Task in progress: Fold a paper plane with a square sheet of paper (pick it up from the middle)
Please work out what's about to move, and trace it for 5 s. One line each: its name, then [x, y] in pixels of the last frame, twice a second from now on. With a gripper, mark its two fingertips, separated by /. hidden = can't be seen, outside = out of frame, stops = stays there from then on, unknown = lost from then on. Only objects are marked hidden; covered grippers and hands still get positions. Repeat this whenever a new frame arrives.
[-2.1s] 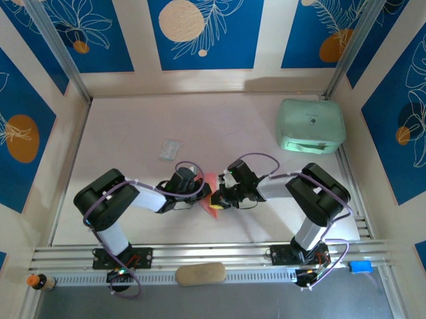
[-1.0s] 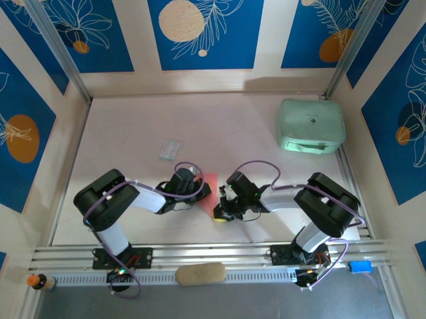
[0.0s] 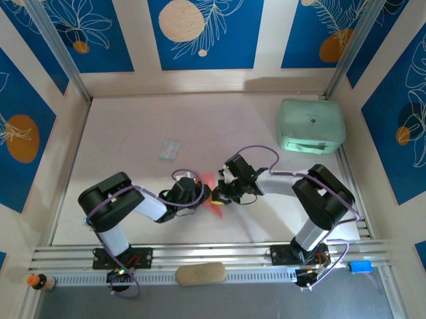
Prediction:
robot's left gripper: [211, 191]/[211, 191] [208, 194]/[210, 193] [213, 196]/[213, 196] [209, 191]/[209, 191] [207, 188]/[207, 188] [208, 191]/[208, 191] [207, 192]/[207, 192] [203, 190]/[203, 190] [199, 185]/[199, 185] [192, 177]/[192, 177] [188, 176]/[188, 176]

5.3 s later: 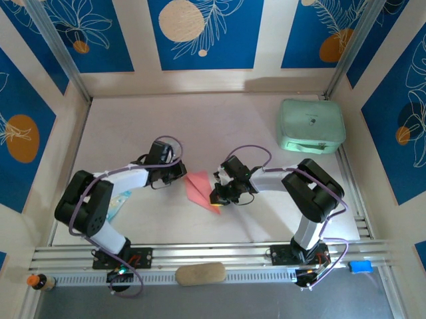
robot's left gripper: [185, 172]/[185, 172] [193, 173]/[193, 173] [193, 177]/[193, 177] [184, 173]/[184, 173] [200, 174]/[200, 174] [206, 189]/[206, 189] [206, 188]/[206, 188] [204, 188]/[204, 188] stops
robot's right gripper: [212, 204]/[212, 204] [212, 204]/[212, 204] [212, 204]/[212, 204] [212, 204]/[212, 204] [213, 204]/[213, 204] [216, 203]/[216, 203] [221, 210]/[221, 210] [225, 210]/[231, 213] [222, 213]/[226, 215] [216, 207]/[221, 210] [217, 204]/[218, 204]

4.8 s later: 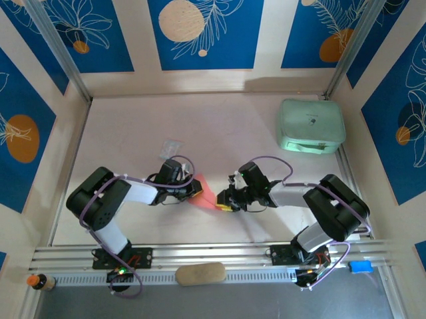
pink folded paper: [202, 193] [210, 191] [218, 188] [225, 185] [230, 181] [242, 168] [246, 164] [236, 171] [226, 180] stops
robot's left gripper: [202, 189]/[202, 189] [200, 185]/[202, 183] [190, 177]/[193, 176] [185, 181]/[189, 180] [183, 181]/[187, 180] [168, 178]/[186, 176] [152, 178]/[172, 174] [143, 186]/[162, 180] [152, 188]/[167, 183] [164, 186]/[173, 183] [162, 192]/[171, 189]
robot's right gripper: [216, 203]/[219, 205] [220, 203]/[220, 204] [231, 194]/[231, 194] [237, 198]/[237, 198] [241, 195]/[241, 195] [253, 187]/[253, 187] [256, 178]/[256, 178] [239, 190]/[240, 188] [216, 191]/[225, 187] [227, 186]/[230, 187] [225, 193]/[227, 194]

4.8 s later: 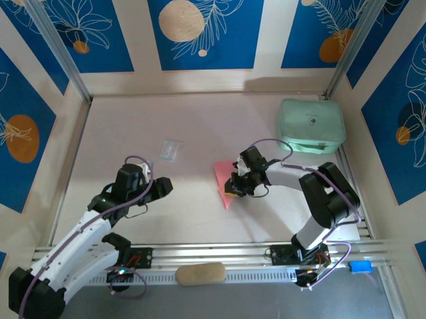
robot's left gripper: [162, 188]/[171, 184] [164, 196]/[172, 193] [175, 191]/[181, 188] [204, 174]/[206, 174] [217, 170]/[219, 170] [220, 173]/[222, 173] [218, 182]/[218, 181] stops
robot's right gripper: [226, 192]/[228, 193] [223, 196]/[225, 196] [217, 194]/[219, 195] [229, 179]/[232, 181] [235, 180]/[238, 182] [238, 183]/[242, 186] [235, 187]/[241, 192] [231, 186]/[237, 191] [229, 179]/[235, 184] [228, 178]/[232, 181] [231, 181]/[231, 181]

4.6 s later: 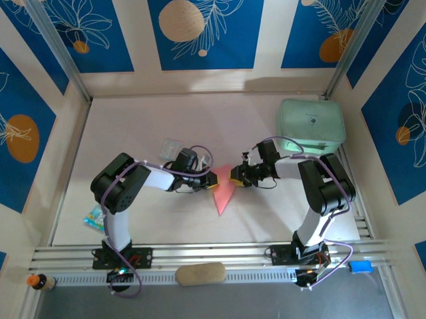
robot's left gripper: [219, 183]/[219, 183] [217, 183]/[219, 182] [217, 180]/[219, 179] [216, 184]/[216, 184] [216, 186]/[216, 186] [216, 186]/[216, 186] [216, 186]/[216, 186] [214, 183]/[218, 182] [221, 198]/[229, 203] [215, 200]/[222, 206] [217, 200]/[223, 206]
robot's right gripper: [229, 178]/[232, 181] [232, 182]/[232, 183] [234, 184]/[234, 184] [233, 186]/[233, 186] [230, 184]/[233, 187] [227, 181]/[231, 183] [230, 180]/[230, 180] [235, 182]/[235, 182] stops

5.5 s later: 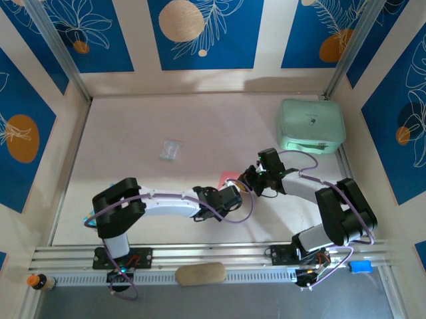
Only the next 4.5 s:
pink folded paper: [228, 187] [228, 187] [232, 189] [235, 189] stops
robot's left gripper: [217, 202]/[221, 205] [220, 203]/[220, 203] [222, 206]/[222, 206] [229, 206]/[229, 206] [233, 205]/[233, 205] stops
robot's right gripper: [238, 183]/[238, 183] [237, 183]/[238, 183] [244, 172]/[249, 177] [248, 173]/[253, 176] [244, 187]/[245, 188] [240, 194]/[240, 195] [238, 190]/[238, 190] stops

